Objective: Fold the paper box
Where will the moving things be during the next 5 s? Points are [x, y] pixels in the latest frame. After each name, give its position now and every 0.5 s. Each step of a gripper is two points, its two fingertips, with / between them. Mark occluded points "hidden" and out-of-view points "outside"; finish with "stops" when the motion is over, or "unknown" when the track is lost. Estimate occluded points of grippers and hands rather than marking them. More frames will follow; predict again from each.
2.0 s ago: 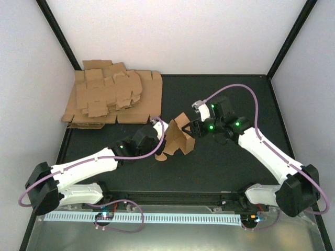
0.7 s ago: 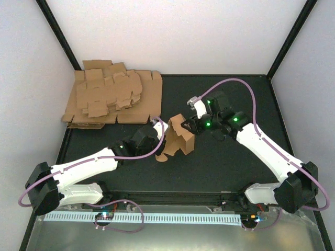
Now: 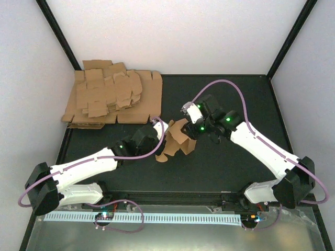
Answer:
brown cardboard box: [177, 139] [177, 139] [177, 138] [177, 137] [174, 137] [166, 143] [160, 150] [161, 160] [161, 164] [160, 165] [159, 166]
robot's left gripper: [164, 136]/[165, 137] [165, 136]/[165, 137] [165, 136]/[165, 137] [165, 137]/[166, 137] [163, 136]/[164, 136] [162, 129]/[162, 130] [162, 131]/[163, 131] [166, 140]/[167, 139] [166, 144]/[167, 144] [165, 146]/[166, 146] [164, 141]/[166, 141]
robot's right gripper: [182, 131]/[188, 127] [185, 132]/[193, 125] [186, 133]/[196, 122] [189, 131]/[196, 122] [188, 125]/[192, 121] [187, 125]/[189, 122] [182, 140]/[185, 137] [183, 156]/[186, 153] [182, 162]/[185, 157] [179, 163]/[182, 158] [180, 161]/[181, 159]

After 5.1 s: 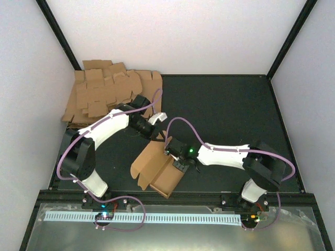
brown cardboard box: [158, 166] [158, 166] [157, 166] [157, 166] [153, 165] [154, 166] [153, 166] [159, 156] [164, 147] [168, 144] [167, 144]
robot's left gripper: [164, 140]/[165, 141] [163, 140]/[165, 140] [163, 140]/[165, 140] [163, 140]/[164, 140] [161, 141]/[162, 141] [158, 141]/[159, 142] [157, 141]/[158, 142] [155, 138]/[161, 140] [147, 116]/[158, 121] [139, 133]/[151, 136] [139, 145]/[148, 145]
robot's right gripper: [180, 161]/[181, 159] [179, 162]/[182, 156] [180, 161]/[182, 158] [178, 160]/[181, 156] [173, 160]/[176, 156] [172, 160]/[175, 156] [173, 158]/[174, 157] [175, 157]/[175, 156] [183, 144]/[189, 141] [180, 136]/[193, 129] [183, 126]/[196, 120]

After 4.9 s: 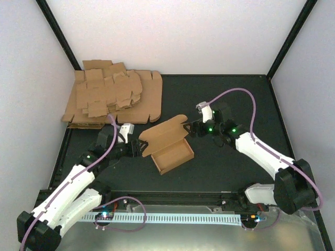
brown cardboard box: [167, 144] [167, 144] [166, 148] [168, 143] [170, 138] [172, 132] [176, 125] [177, 122] stops
robot's left gripper: [139, 144]/[148, 144] [142, 147]/[149, 147] [144, 149]/[148, 148] [146, 148]/[148, 148] [147, 143]/[149, 143] [153, 127]/[155, 127] [156, 119]/[158, 120] [157, 117]/[159, 118] [157, 117]/[159, 118] [157, 116]/[160, 117] [156, 116]/[163, 118]
robot's right gripper: [184, 127]/[197, 121] [177, 124]/[189, 119] [180, 129]/[187, 126] [182, 138]/[188, 134] [187, 139]/[192, 137] [184, 128]/[190, 126] [190, 119]/[197, 117] [190, 114]/[199, 112] [191, 109]/[202, 104] [194, 112]/[196, 111] [195, 115]/[195, 115]

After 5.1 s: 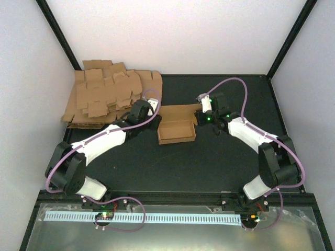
brown cardboard box: [177, 123] [175, 120] [174, 118] [173, 117] [173, 118] [173, 118] [173, 118] [172, 118] [171, 119] [173, 121] [173, 125]
robot's left gripper: [154, 116]/[161, 119] [148, 117]/[157, 120] [147, 114]/[156, 117] [145, 102]/[157, 107] [152, 107]/[157, 110] [153, 109]/[156, 110] [150, 110]/[154, 112] [150, 112]/[152, 113] [152, 115]/[153, 115] [154, 117]/[154, 117] [154, 120]/[155, 120]

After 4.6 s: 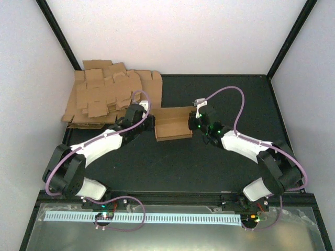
brown cardboard box: [173, 123] [173, 125] [174, 129] [173, 131] [173, 134] [173, 135] [173, 136] [173, 137] stops
robot's left gripper: [153, 118]/[154, 118] [154, 119]/[155, 119] [154, 125]/[155, 125] [154, 126]/[155, 125] [155, 129]/[156, 129] [155, 131]/[156, 131] [155, 132]/[156, 132] [154, 136]/[156, 137] [154, 138]/[157, 138] [154, 138]/[157, 139] [152, 139]/[159, 140]
robot's right gripper: [190, 114]/[191, 114] [190, 117]/[191, 117] [189, 119]/[191, 119] [188, 124]/[190, 123] [189, 127]/[191, 127] [188, 127]/[191, 127] [189, 132]/[190, 132] [186, 139]/[194, 138] [185, 147]/[199, 142] [180, 128]/[195, 123] [177, 137]/[189, 133]

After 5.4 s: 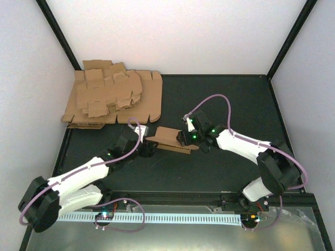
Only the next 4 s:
robot's left gripper: [146, 141]/[158, 144] [142, 135]/[156, 136] [154, 136]/[165, 139] [157, 140]/[164, 142] [156, 136]/[164, 139] [157, 137]/[164, 138] [155, 132]/[163, 134] [149, 142]/[159, 145] [152, 142]/[161, 145]
robot's right gripper: [177, 138]/[188, 135] [179, 140]/[189, 136] [184, 140]/[197, 135] [187, 147]/[200, 142] [188, 144]/[200, 139] [189, 143]/[201, 140] [191, 134]/[204, 131] [184, 125]/[197, 120] [178, 129]/[190, 123]

